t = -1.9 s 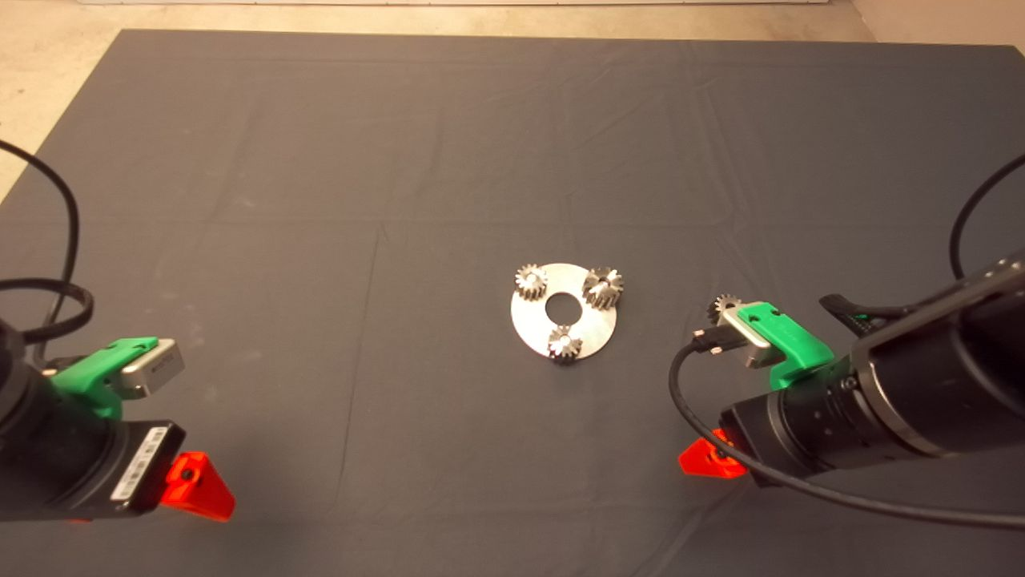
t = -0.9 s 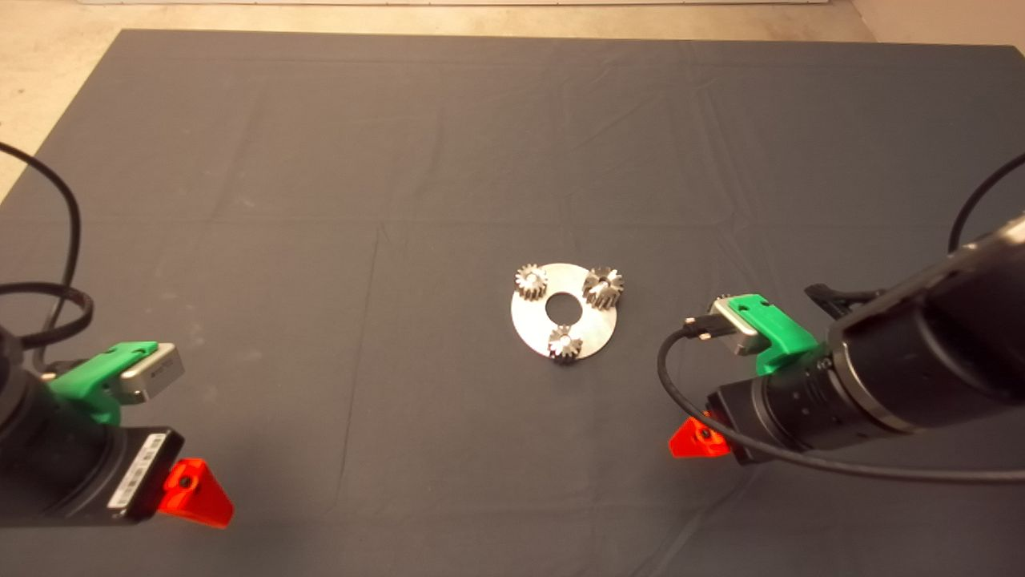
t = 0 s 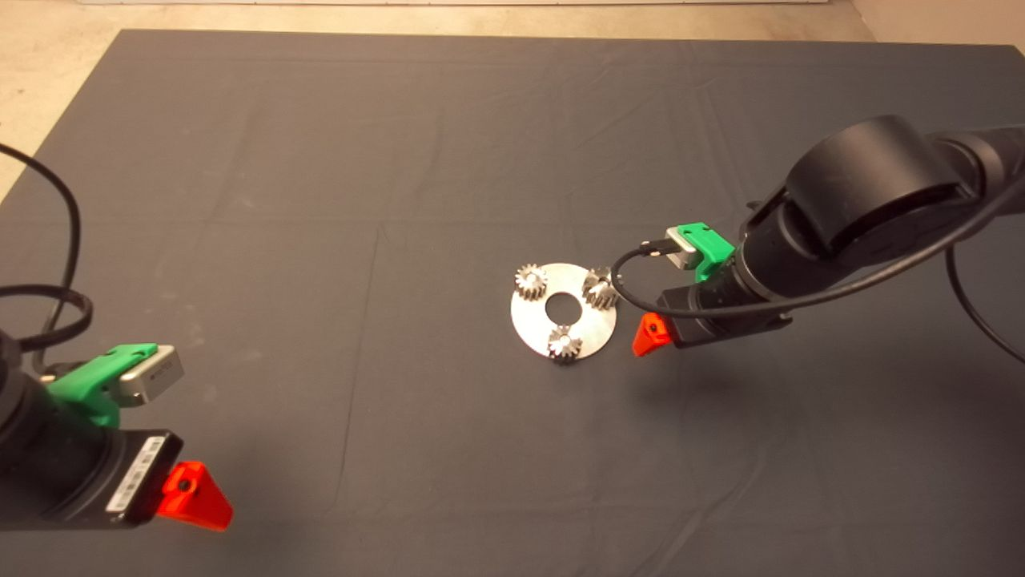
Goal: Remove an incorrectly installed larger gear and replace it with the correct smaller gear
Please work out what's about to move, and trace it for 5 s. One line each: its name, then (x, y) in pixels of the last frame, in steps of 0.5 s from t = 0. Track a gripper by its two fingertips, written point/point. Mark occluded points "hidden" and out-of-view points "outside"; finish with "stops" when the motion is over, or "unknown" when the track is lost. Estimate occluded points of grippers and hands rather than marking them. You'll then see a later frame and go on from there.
robot's right gripper: (641, 350)/(717, 335) (618, 344)/(692, 324) (611, 343)/(684, 323) (614, 343)/(687, 322) (617, 307)/(688, 291) (606, 308)/(675, 293) (590, 312)/(658, 295) (597, 288)/(663, 273) (574, 292)/(639, 274) (569, 292)/(634, 274) (566, 307)/(630, 289)

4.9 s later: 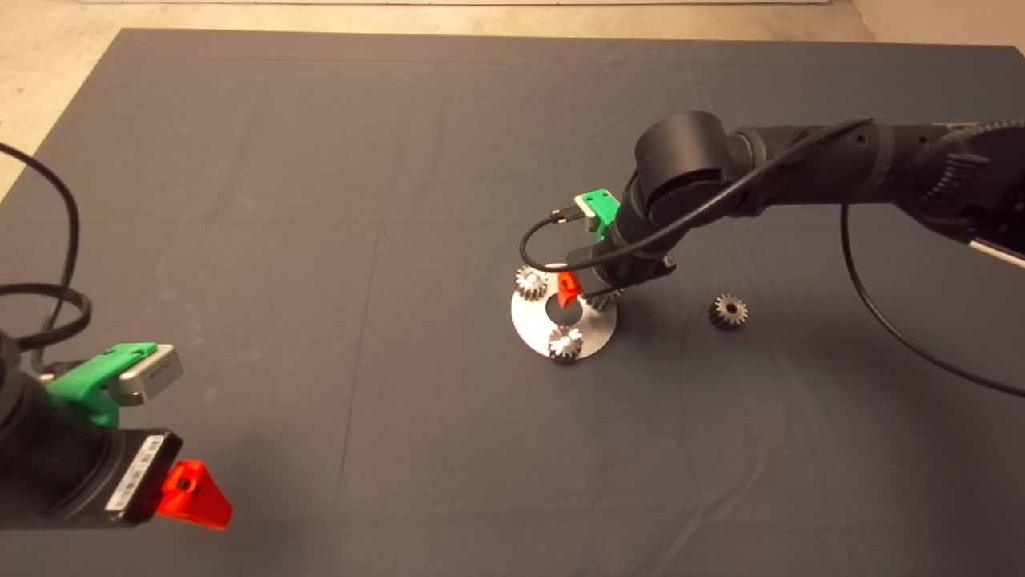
robot's right gripper: (566, 303)/(630, 285) (568, 304)/(632, 287) (571, 301)/(635, 284) (580, 294)/(644, 278) stops

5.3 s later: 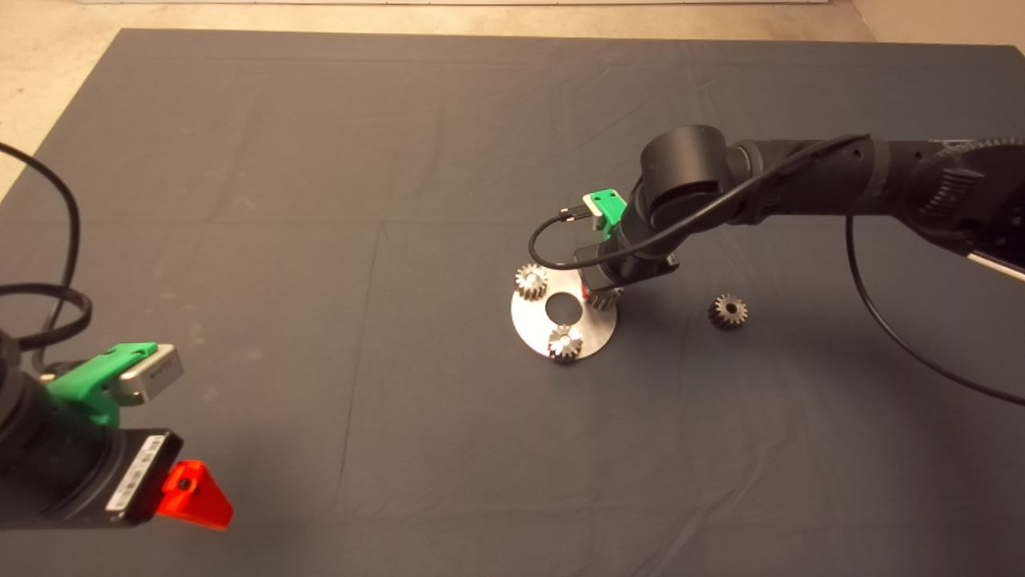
large metal gear: (602, 288) (602, 288) (602, 288) (602, 288) (602, 288) (602, 288) (602, 288) (602, 288) (602, 288) (602, 286) (602, 266)
robot's right gripper: (587, 291)/(622, 282) (587, 290)/(622, 281) (587, 290)/(622, 281) (587, 291)/(622, 282) (588, 290)/(619, 282) (588, 291)/(619, 282) (588, 291)/(618, 283) (588, 291)/(618, 283) (588, 291)/(618, 283) (587, 291)/(617, 283) (587, 269)/(618, 259)

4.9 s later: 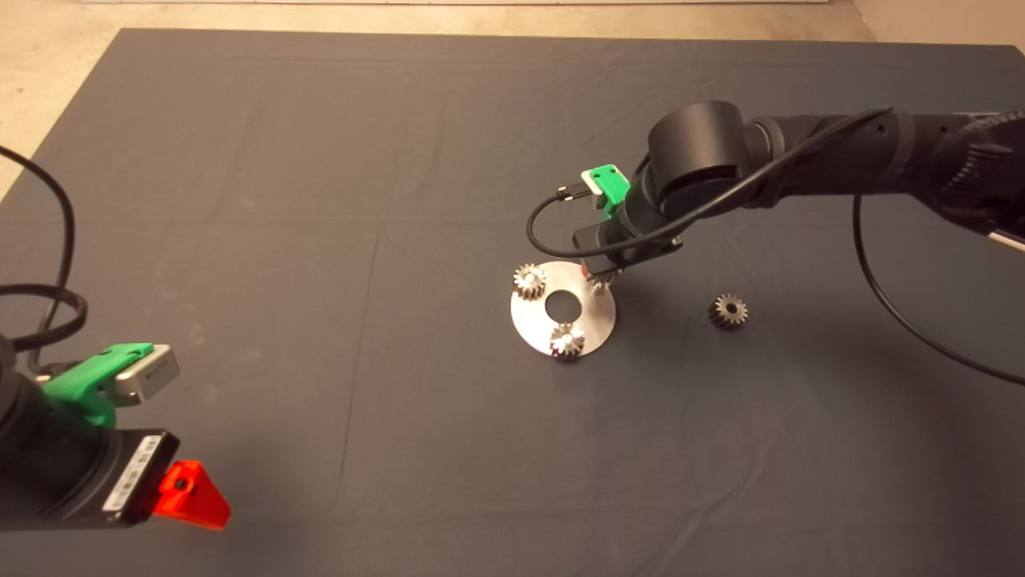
large metal gear: (602, 269) (599, 246) (602, 229) (645, 231) (674, 236) (708, 249) (713, 280) (699, 289) (657, 291) (684, 279) (709, 258)
robot's right gripper: (587, 271)/(618, 262) (586, 244)/(618, 235) (590, 228)/(623, 218) (635, 227)/(669, 219) (663, 231)/(697, 223) (700, 243)/(735, 237) (699, 284)/(733, 279) (686, 289)/(719, 283) (646, 290)/(678, 282) (678, 281)/(711, 275) (696, 259)/(728, 253)

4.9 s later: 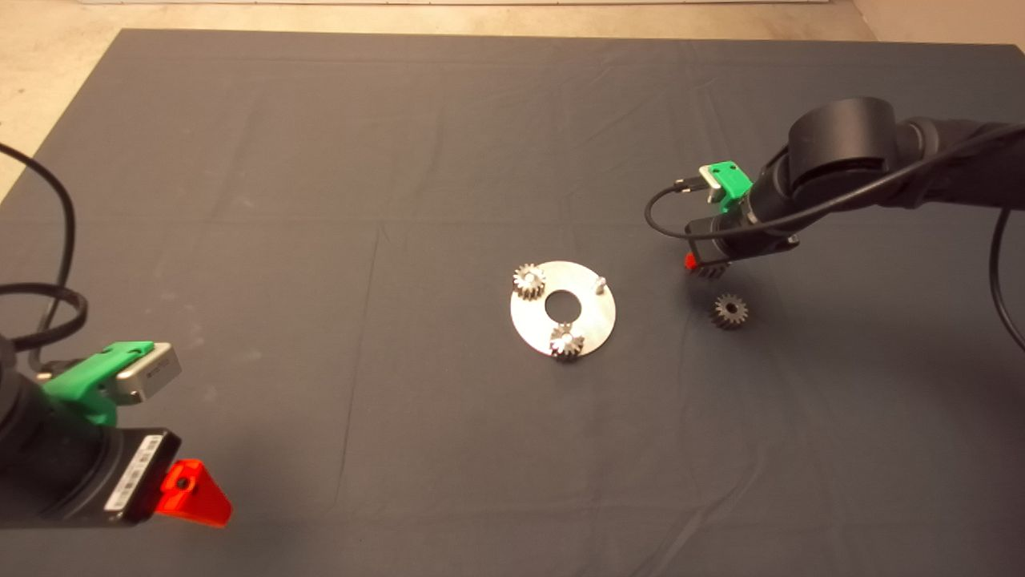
robot's right gripper: (693, 262)/(725, 256) (694, 246)/(726, 240) (694, 244)/(727, 238) (689, 244)/(728, 236) (683, 253)/(722, 245) (695, 253)/(736, 246) (718, 274)/(761, 269) (740, 303)/(785, 300) (749, 312)/(794, 310) stops

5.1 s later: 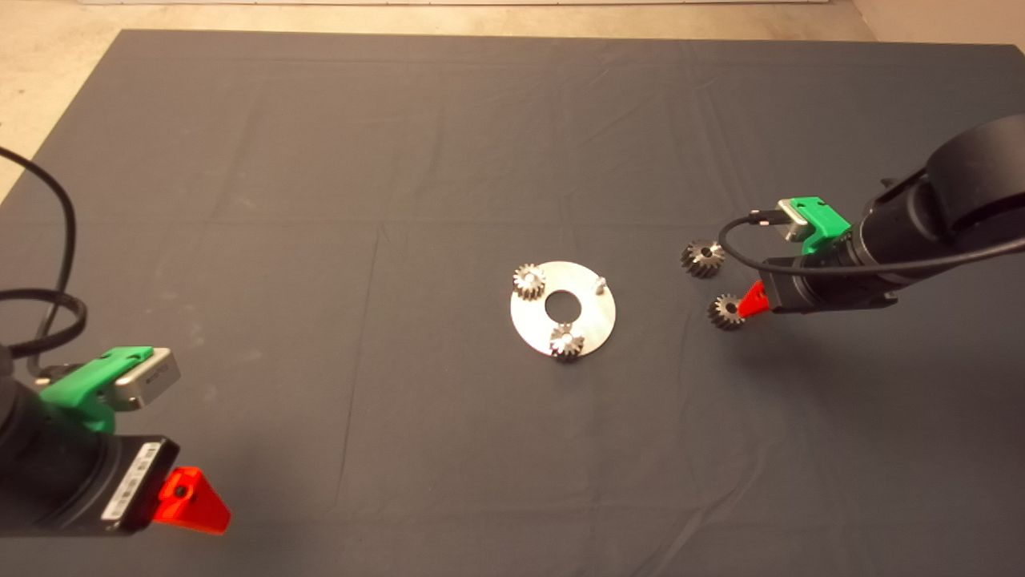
robot's right gripper: (746, 313)/(799, 311) (742, 314)/(803, 311) (742, 312)/(804, 310) (745, 307)/(806, 309) (733, 317)/(792, 319) (723, 316)/(781, 318) (719, 314)/(777, 314) (719, 310)/(776, 310) (710, 308)/(766, 306) (704, 310)/(760, 308) (705, 314)/(760, 313)

